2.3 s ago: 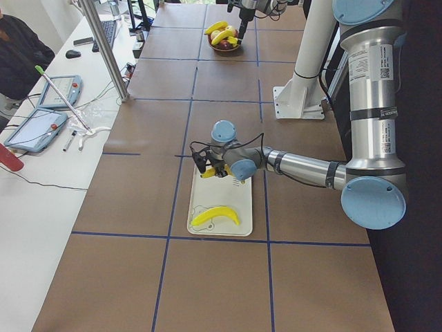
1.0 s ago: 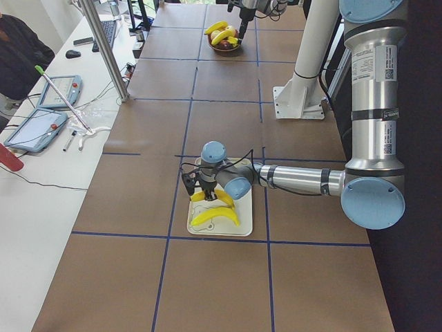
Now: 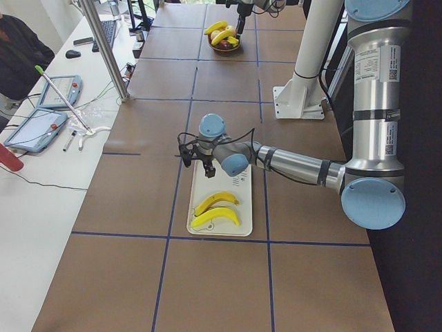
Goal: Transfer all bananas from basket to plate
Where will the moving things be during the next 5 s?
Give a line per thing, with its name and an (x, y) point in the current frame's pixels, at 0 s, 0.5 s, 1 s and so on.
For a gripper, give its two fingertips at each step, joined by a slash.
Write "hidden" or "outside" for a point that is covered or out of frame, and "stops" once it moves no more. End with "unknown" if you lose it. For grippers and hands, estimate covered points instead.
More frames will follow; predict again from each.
robot's left gripper: (207, 175)/(200, 157) (201, 138)/(195, 121) (210, 107)/(205, 93) (215, 97)/(210, 82) stops
robot's right gripper: (237, 38)/(238, 30) (233, 29)/(232, 19) (226, 16)/(222, 7) (222, 14)/(218, 5) (223, 20)/(218, 12) (224, 23)/(220, 15) (224, 23)/(220, 15) (224, 25)/(219, 18) (224, 28)/(219, 20) (223, 27)/(221, 24) (226, 23)/(224, 20)

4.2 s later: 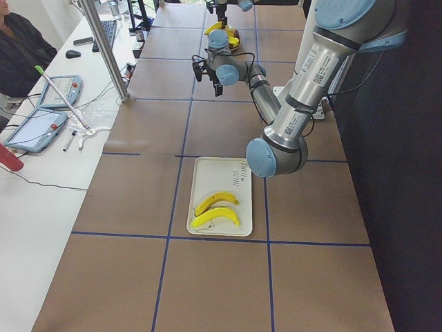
yellow banana: (215, 27) (215, 22) (214, 16) (216, 20) (222, 36) (227, 52) (231, 62) (231, 62) (231, 62) (231, 62) (227, 68)
robot's left gripper: (217, 95)/(212, 81) (217, 96)/(212, 81) (217, 96)/(212, 81) (217, 94)/(212, 80) (217, 86)/(211, 70) (215, 76)/(207, 59) (214, 74)/(206, 58) (217, 75)/(209, 59) (222, 72)/(215, 56) (223, 68)/(218, 58) (223, 66)/(219, 59)
robot's right gripper: (224, 28)/(220, 22) (224, 27)/(222, 24) (226, 18)/(224, 15) (216, 17)/(214, 15) (220, 44)/(218, 41) (233, 63)/(231, 60) (239, 67)/(237, 65) stops

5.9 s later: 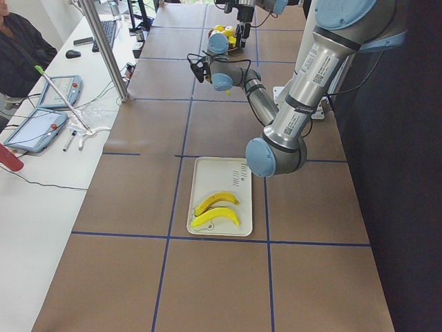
yellow banana: (218, 83) (212, 103) (215, 124) (220, 145) (224, 167) (221, 173) (215, 175) (211, 177) stops
robot's left gripper: (212, 82)/(209, 76) (204, 100)/(200, 94) (210, 127)/(206, 122) (217, 154)/(214, 148) (217, 167)/(215, 161) (218, 176)/(215, 170) (219, 179)/(212, 164) (214, 161)/(208, 145) (205, 136)/(200, 119) (207, 126)/(202, 109) (208, 121)/(203, 105)
robot's right gripper: (242, 47)/(237, 47) (236, 44)/(232, 44) (233, 45)/(230, 43) (231, 46)/(229, 44) (230, 47)/(228, 45) (230, 47)/(228, 45) (229, 47)/(227, 45) (222, 42)/(222, 38) (220, 29)/(219, 23) (222, 26)/(221, 20) (224, 31)/(221, 26)

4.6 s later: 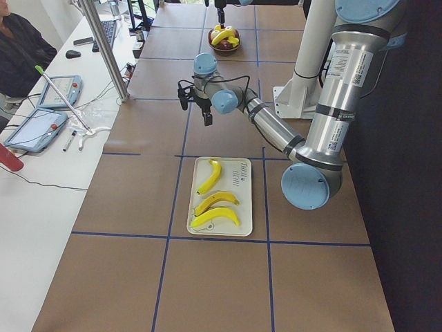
yellow banana: (222, 36) (222, 36) (222, 36) (222, 36) (222, 36) (221, 33) (220, 30) (221, 32) (223, 39) (225, 46) (229, 53)
robot's left gripper: (207, 125)/(202, 108) (208, 120)/(203, 103) (208, 118)/(203, 102) (208, 118)/(203, 101) (208, 117)/(203, 100) (208, 117)/(203, 100) (208, 115)/(203, 99) (208, 115)/(203, 98) (210, 104)/(205, 88) (213, 88)/(206, 71) (214, 76)/(208, 58)
robot's right gripper: (222, 28)/(220, 22) (225, 32)/(221, 27) (226, 33)/(223, 30) (227, 34)/(223, 31) (228, 35)/(224, 32) (228, 36)/(225, 34) (227, 31)/(224, 30) (225, 25)/(222, 24) (218, 27)/(216, 27) (218, 42)/(217, 42) (227, 54)/(226, 53)

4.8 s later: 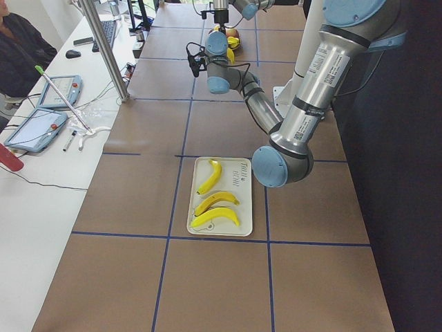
yellow banana: (227, 50) (232, 57) (232, 59) (231, 61) (231, 62) (230, 63) (224, 73) (220, 114) (218, 147) (219, 165) (220, 184)
robot's left gripper: (214, 80)/(207, 62) (216, 72)/(210, 54) (222, 71)/(216, 54) (227, 69)/(222, 53) (226, 65)/(223, 58) (225, 66)/(223, 59) (218, 77)/(215, 70) (210, 115)/(206, 109) (213, 158)/(209, 152) (216, 189)/(211, 183) (218, 194)/(208, 181)
robot's right gripper: (223, 50)/(222, 50) (232, 57)/(231, 56) (237, 59)/(235, 59) (238, 61)/(236, 60) (239, 60)/(237, 60) (241, 56)/(236, 56) (240, 48)/(235, 48) (232, 44)/(229, 43) (228, 43)/(226, 41) stops

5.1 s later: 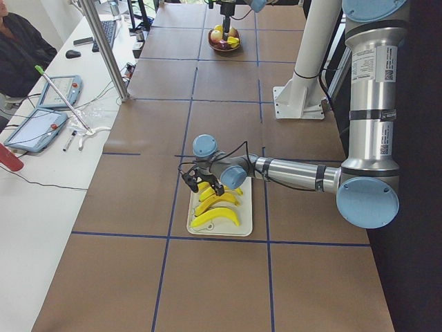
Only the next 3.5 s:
robot's left gripper: (218, 194)/(207, 180) (204, 202)/(197, 184) (194, 221)/(194, 199) (196, 233)/(200, 209) (200, 231)/(201, 206) (201, 236)/(204, 211) stops
robot's right gripper: (225, 40)/(224, 39) (217, 32)/(217, 28) (215, 18)/(213, 12) (219, 6)/(217, 1) (218, 2)/outside (222, 0)/outside stops

